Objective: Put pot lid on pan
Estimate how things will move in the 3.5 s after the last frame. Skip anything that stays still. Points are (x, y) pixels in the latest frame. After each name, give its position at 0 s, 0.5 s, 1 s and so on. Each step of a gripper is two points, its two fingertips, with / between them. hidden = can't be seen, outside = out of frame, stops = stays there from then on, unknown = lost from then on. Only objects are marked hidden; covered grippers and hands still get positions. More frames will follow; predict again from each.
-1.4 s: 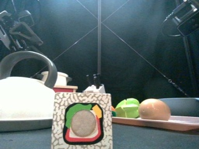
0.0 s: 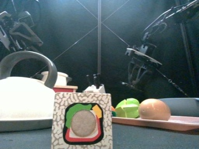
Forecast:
right gripper: (130, 84)/(134, 85) (129, 89)/(134, 90) (128, 95)/(134, 96) (127, 100)/(134, 101) (128, 101)/(135, 101) (128, 101)/(137, 102) (126, 102)/(139, 103) (127, 105)/(141, 105)

